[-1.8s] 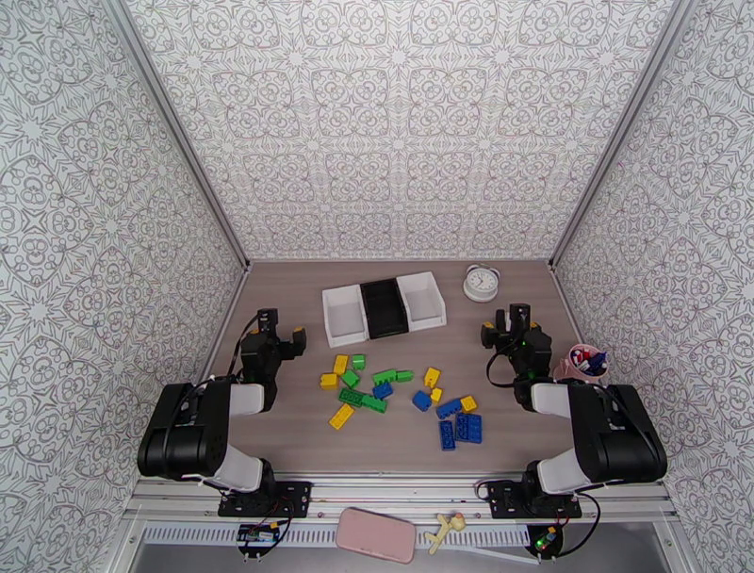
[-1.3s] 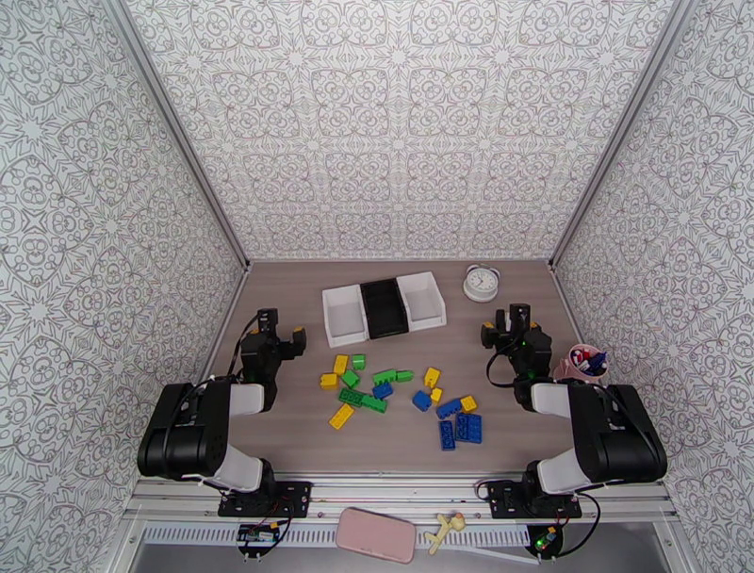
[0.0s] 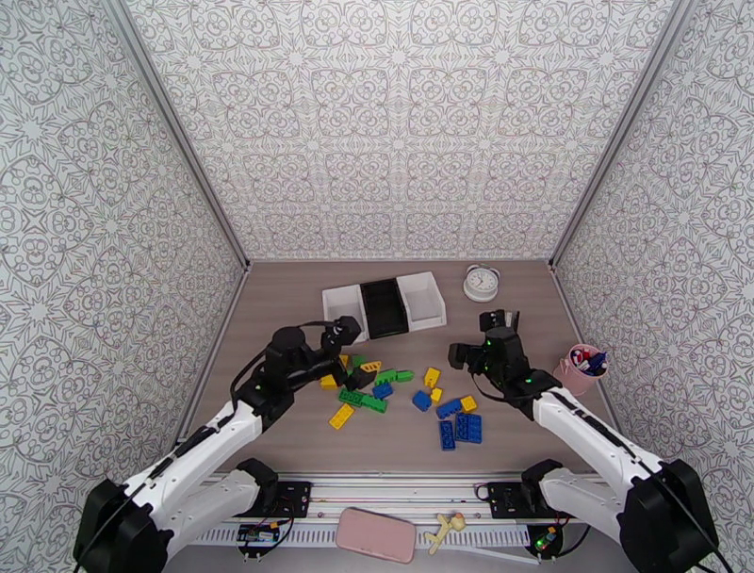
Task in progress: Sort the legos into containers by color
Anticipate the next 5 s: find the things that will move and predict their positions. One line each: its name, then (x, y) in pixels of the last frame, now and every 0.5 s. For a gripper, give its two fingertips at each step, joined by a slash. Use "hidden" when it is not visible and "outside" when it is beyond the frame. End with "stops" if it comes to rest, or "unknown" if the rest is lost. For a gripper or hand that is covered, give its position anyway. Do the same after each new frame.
yellow lego brick: (432, 377) (432, 377) (432, 377) hidden hidden hidden hidden hidden (410, 295) stops
left gripper: (348, 356)/(381, 366) (353, 374)/(385, 385) (358, 391)/(390, 404) (358, 390)/(390, 401) (358, 388)/(390, 399) (357, 360)/(389, 369) (355, 356)/(388, 365) (353, 353)/(386, 361) (337, 344)/(373, 346) (340, 346)/(371, 346) (347, 356)/(373, 356)
right gripper: (454, 349)/(496, 349) (439, 366)/(472, 363) (424, 382)/(448, 376) (425, 381)/(444, 375) (426, 380)/(439, 374) (418, 320)/(431, 315) (414, 312)/(429, 305) (410, 304)/(428, 296) (412, 302)/(440, 295) (411, 311)/(445, 301) (409, 319)/(444, 308)

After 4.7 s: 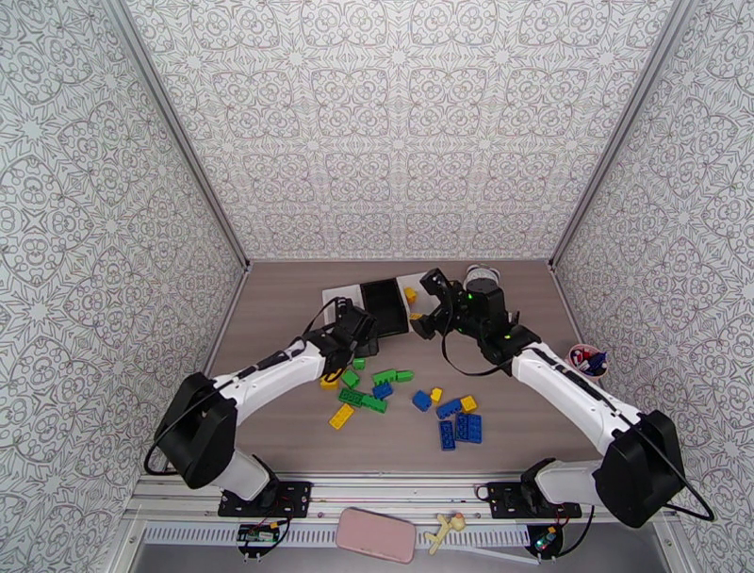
small green lego brick: (358, 362) (358, 362) (358, 362) (358, 362) hidden hidden (348, 310) stops
left gripper: (345, 350)/(373, 350) (347, 358)/(372, 358) (349, 361)/(369, 361) (351, 358)/(366, 358) (344, 334)/(359, 334) (339, 316)/(355, 316) (337, 307)/(356, 307) (331, 307)/(353, 306) (324, 308)/(349, 307) (316, 310)/(346, 308) (315, 310)/(345, 308)
right gripper: (410, 317)/(444, 305) (409, 320)/(443, 309) (408, 322)/(442, 311) (408, 323)/(442, 311) (404, 325)/(438, 313) (402, 327)/(436, 315) (403, 328)/(436, 316) (406, 349)/(434, 336) (410, 374)/(431, 361) (414, 400)/(428, 386) (417, 405)/(427, 393)

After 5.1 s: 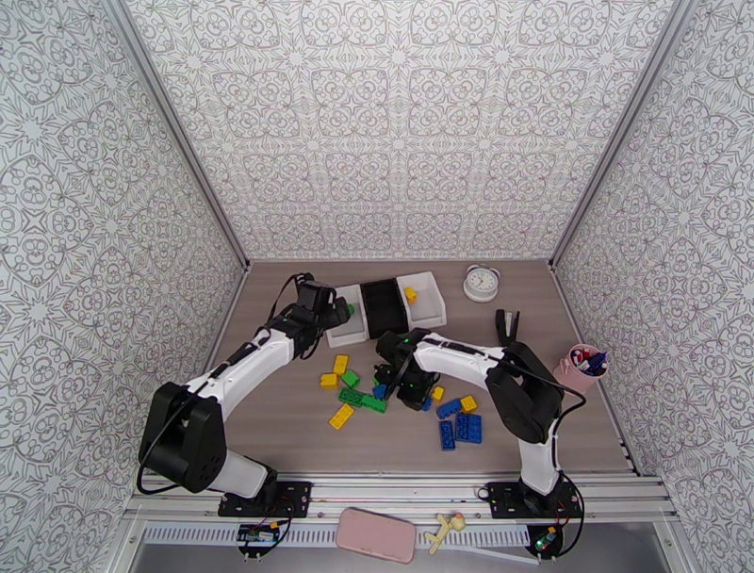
small blue lego brick: (422, 401) hidden (397, 317) hidden hidden (384, 322) stops
yellow lego brick: (341, 364) (341, 364) (341, 364) hidden hidden (341, 364) (341, 364) (341, 364) (341, 364) (355, 338) (370, 312)
left gripper: (315, 310)/(345, 308) (312, 317)/(346, 315) (317, 336)/(355, 335) (326, 340)/(365, 341) (326, 342)/(363, 343) (316, 346)/(351, 345) (321, 354)/(351, 353) (330, 362)/(356, 362) (333, 364)/(349, 364) (348, 338)/(363, 338) (362, 311)/(377, 311)
right gripper: (417, 404)/(426, 394) (402, 381)/(412, 371) (391, 322)/(404, 315) (384, 310)/(398, 305) (375, 307)/(394, 302) (371, 305)/(401, 298) (376, 325)/(406, 312) (379, 337)/(408, 322) (382, 342)/(410, 327) (394, 334)/(426, 321) (406, 325)/(441, 315)

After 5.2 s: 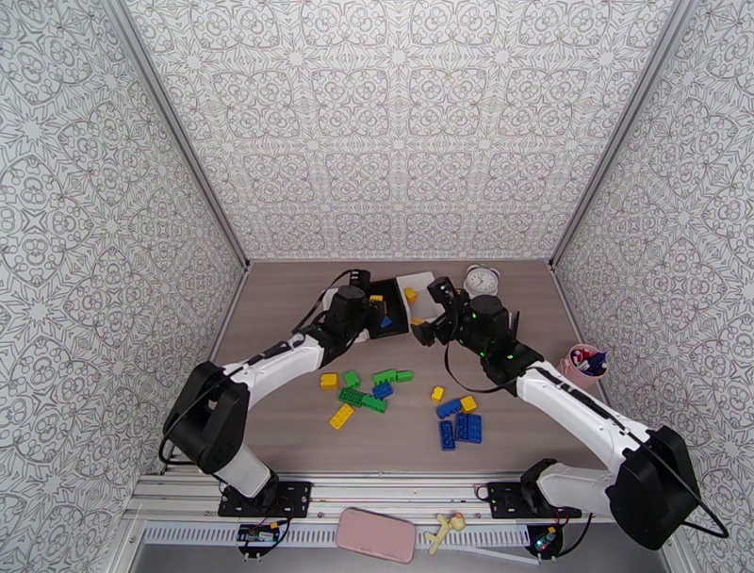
yellow lego brick: (376, 302) (399, 285) (416, 280) (422, 295) (428, 309) stops
square yellow lego brick: (469, 404) (469, 404) (469, 404) (469, 404) (469, 404) (469, 404) (469, 404) (469, 404) (459, 378) (449, 352) (438, 325)
left gripper: (368, 301)/(383, 301) (391, 284)/(406, 285) (403, 278)/(421, 280) (398, 285)/(422, 290) (394, 292)/(423, 301) (394, 327)/(423, 337) (394, 361)/(423, 373) (394, 367)/(422, 378) (387, 366)/(416, 378) (380, 365)/(411, 377) (373, 364)/(405, 376)
right gripper: (411, 322)/(448, 312) (415, 324)/(452, 315) (423, 323)/(461, 316) (436, 319)/(475, 314) (450, 314)/(490, 312) (457, 348)/(488, 360) (463, 383)/(485, 407) (461, 393)/(475, 413) (452, 368)/(464, 386) (443, 343)/(454, 360) (435, 318)/(443, 334)

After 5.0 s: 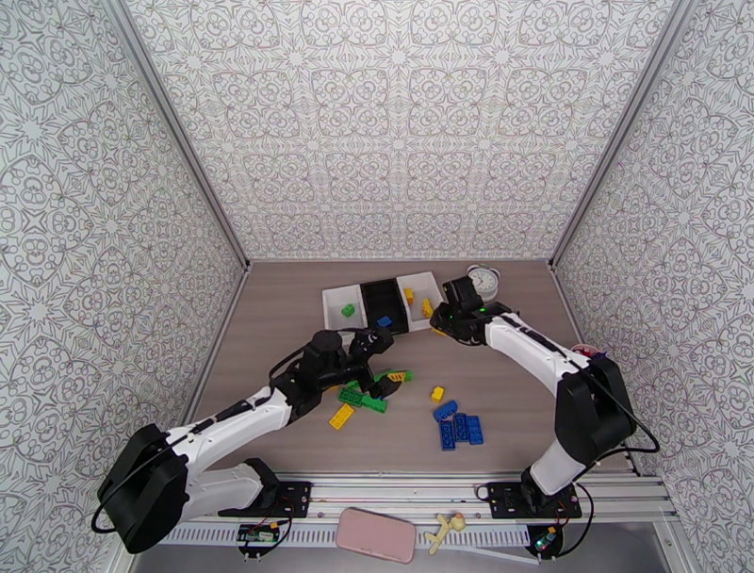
square yellow lego brick: (438, 325) (424, 308) (415, 308) stops
left gripper: (373, 364)/(405, 376) (368, 361)/(399, 372) (360, 355)/(392, 364) (346, 357)/(379, 359) (337, 362)/(370, 360) (339, 367)/(367, 368) (340, 373)/(364, 375) (341, 376)/(360, 380) (341, 370)/(357, 373) (337, 344)/(353, 348) (336, 315)/(353, 317)
right gripper: (435, 318)/(443, 334) (419, 303)/(428, 316) (408, 298)/(425, 299) (408, 299)/(436, 293) (409, 301)/(443, 293) (411, 309)/(445, 298) (413, 316)/(447, 303) (413, 321)/(449, 307) (410, 325)/(445, 310) (401, 335)/(433, 319) (394, 341)/(426, 324)

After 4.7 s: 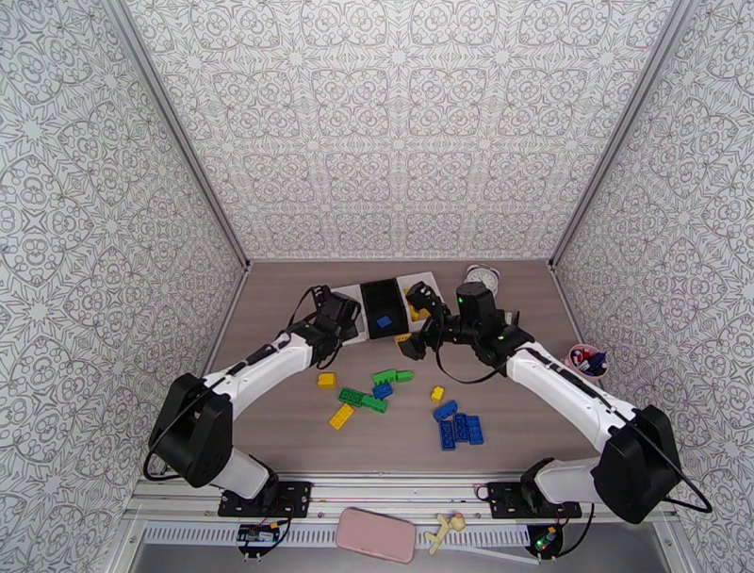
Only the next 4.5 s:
small green lego brick: (404, 376) (404, 376) (404, 376) (404, 376) hidden hidden hidden hidden (378, 310) (358, 295)
left gripper: (335, 330)/(351, 334) (337, 304)/(353, 307) (333, 302)/(358, 304) (317, 290)/(345, 291) (313, 293)/(342, 294) (309, 297)/(338, 296) (305, 301)/(336, 300) (300, 309)/(334, 308) (286, 323)/(325, 320) (285, 330)/(326, 329)
right gripper: (396, 340)/(428, 323) (394, 342)/(424, 324) (396, 345)/(423, 327) (404, 377)/(412, 353) (404, 379)/(410, 359) (403, 381)/(407, 365) (403, 379)/(405, 367) (398, 356)/(401, 345) (376, 315)/(383, 306) (356, 299)/(364, 291)

